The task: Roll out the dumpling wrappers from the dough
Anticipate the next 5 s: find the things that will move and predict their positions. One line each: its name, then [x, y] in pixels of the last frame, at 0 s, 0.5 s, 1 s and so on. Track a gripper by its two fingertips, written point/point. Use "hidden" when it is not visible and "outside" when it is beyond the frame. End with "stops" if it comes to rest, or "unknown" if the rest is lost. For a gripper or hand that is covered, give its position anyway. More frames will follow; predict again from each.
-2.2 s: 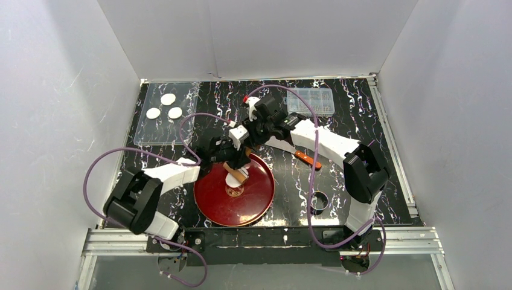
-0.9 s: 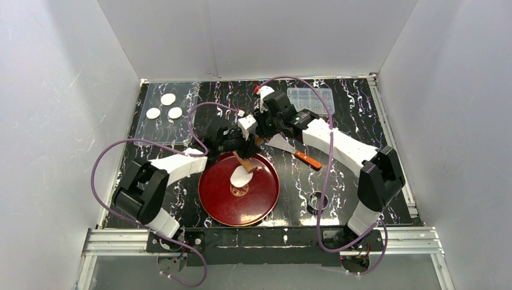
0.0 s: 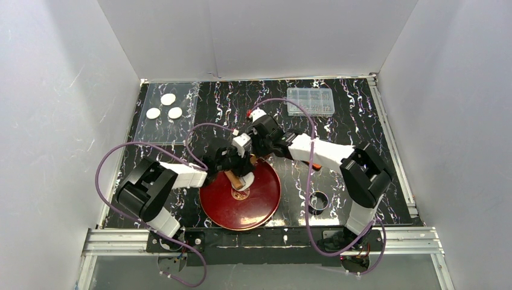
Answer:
wooden dough roller: [241, 172] [245, 168] [250, 164] [256, 165] [263, 162] [258, 167] [258, 167] [256, 167] [252, 171] [248, 173] [244, 176]
left gripper: [243, 163]/[250, 169] [247, 159]/[254, 166] [250, 156]/[257, 163] [252, 157]/[258, 165] [254, 156]/[259, 164] [251, 161]/[255, 169] [252, 161]/[256, 169] [251, 160]/[256, 168] [248, 161]/[253, 169] [245, 164]/[251, 171] [245, 166]/[252, 173]

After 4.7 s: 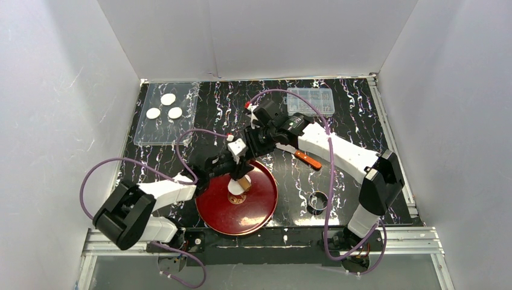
round red tray: [236, 197] [237, 197] [243, 194] [249, 192] [251, 191] [251, 191] [251, 191] [251, 191] [255, 191] stops
wooden dough roller: [247, 174] [245, 176] [251, 173] [257, 171] [255, 173] [247, 182] [251, 177] [265, 163] [261, 171] [258, 175] [255, 177]
flattened white dough piece: [239, 185] [240, 185] [246, 182] [251, 180] [253, 179] [254, 179] [253, 179] [253, 179] [258, 179] stops
left gripper: [244, 164]/[250, 171] [246, 165]/[253, 173] [250, 163]/[257, 170] [254, 161]/[262, 168] [253, 164]/[260, 171] [247, 173]/[255, 180] [251, 167]/[258, 175] [263, 154]/[270, 162] [262, 161]/[269, 169] [258, 166]/[266, 173] [256, 167]/[263, 174]
right gripper: [249, 155]/[258, 159] [253, 157]/[261, 161] [256, 156]/[264, 160] [258, 154]/[266, 158] [258, 157]/[266, 161] [255, 165]/[263, 169] [258, 158]/[265, 163] [269, 147]/[276, 152] [269, 155]/[276, 160] [267, 159]/[274, 165] [263, 161]/[271, 166]

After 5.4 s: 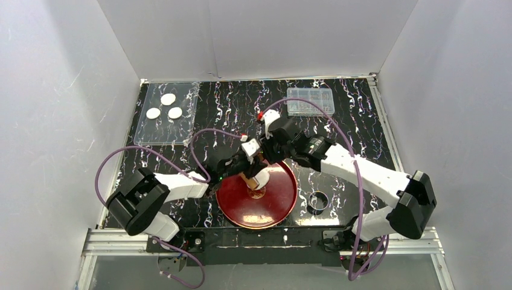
wooden dough roller: [255, 172] [271, 165] [269, 170] [265, 174] [255, 180] [258, 173] [265, 169] [262, 172] [267, 169] [272, 165] [274, 169]
left gripper: [255, 163]/[262, 171] [269, 156]/[277, 163] [268, 160]/[275, 168] [265, 165]/[272, 173] [257, 171]/[264, 178] [258, 163]/[266, 171] [266, 160]/[273, 167] [264, 163]/[271, 170] [267, 160]/[275, 167] [272, 156]/[280, 164] [275, 159]/[282, 167]
right gripper: [262, 156]/[270, 162] [275, 149]/[283, 155] [276, 154]/[283, 160] [275, 159]/[282, 165] [266, 164]/[274, 170] [266, 157]/[274, 162] [274, 153]/[282, 159] [272, 157]/[280, 163] [276, 154]/[283, 159] [280, 149]/[288, 155] [284, 152]/[291, 158]

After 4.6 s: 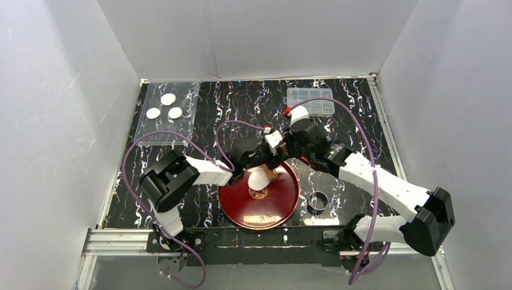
round red tray: [259, 192] [256, 194] [247, 198] [246, 199] [246, 199] [246, 199] [246, 202] stops
wooden dough roller: [274, 164] [274, 170] [270, 174] [262, 168] [258, 176] [249, 185] [246, 187] [262, 178] [263, 177] [257, 183] [255, 184]
flattened white dough piece: [259, 179] [257, 182] [250, 186] [249, 186] [249, 187] [250, 187] [249, 190] stops
left gripper: [274, 155]/[281, 163] [275, 161]/[282, 168] [272, 165]/[279, 172] [264, 159]/[272, 166] [259, 168]/[266, 175] [251, 176]/[259, 183] [248, 177]/[255, 184] [263, 169]/[271, 176] [265, 168]/[272, 176] [258, 173]/[266, 181] [256, 175]/[264, 182]
right gripper: [282, 148]/[289, 154] [285, 154]/[291, 160] [280, 158]/[287, 165] [273, 153]/[280, 159] [269, 161]/[276, 167] [263, 169]/[270, 175] [259, 169]/[266, 175] [273, 162]/[280, 168] [274, 161]/[281, 168] [268, 166]/[275, 172] [266, 167]/[273, 172]

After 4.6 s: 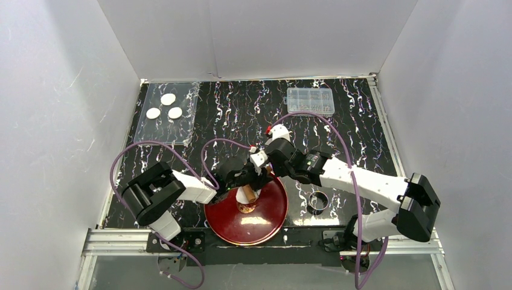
wooden dough roller: [255, 184] [255, 184] [255, 184] [255, 184] [257, 182] [260, 180] [262, 180] [253, 187] [245, 191] [247, 186] [256, 178]
left gripper: [257, 175]/[264, 182] [256, 175]/[263, 182] [256, 175]/[263, 182] [255, 175]/[263, 183] [257, 174]/[264, 181] [259, 171]/[266, 179] [261, 171]/[269, 179] [253, 177]/[260, 185] [246, 180]/[253, 188] [247, 176]/[255, 183] [256, 169]/[263, 176]
right gripper: [266, 167]/[274, 173] [266, 167]/[273, 172] [265, 166]/[273, 172] [265, 165]/[273, 171] [266, 163]/[274, 169] [268, 161]/[276, 167] [269, 162]/[277, 167] [262, 168]/[270, 174] [255, 171]/[262, 177] [256, 166]/[263, 172] [264, 161]/[271, 167]

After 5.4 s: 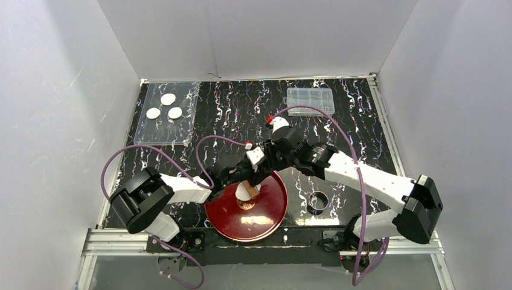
wooden dough roller: [257, 180] [254, 185] [244, 190] [256, 173] [262, 176] [256, 182] [251, 184] [257, 181] [260, 184] [257, 183] [254, 183]
left gripper: [257, 171]/[264, 178] [255, 175]/[262, 182] [245, 179]/[252, 186] [256, 164]/[264, 172] [263, 167]/[270, 174] [257, 171]/[264, 178] [252, 174]/[259, 181] [258, 171]/[265, 178] [262, 174]/[269, 182] [258, 174]/[266, 181] [254, 173]/[262, 180]
right gripper: [266, 163]/[273, 169] [264, 168]/[271, 174] [254, 169]/[261, 175] [264, 157]/[272, 162] [271, 161]/[278, 167] [265, 164]/[272, 170] [260, 166]/[267, 172] [266, 165]/[273, 170] [270, 169]/[277, 175] [266, 168]/[274, 173] [262, 166]/[270, 172]

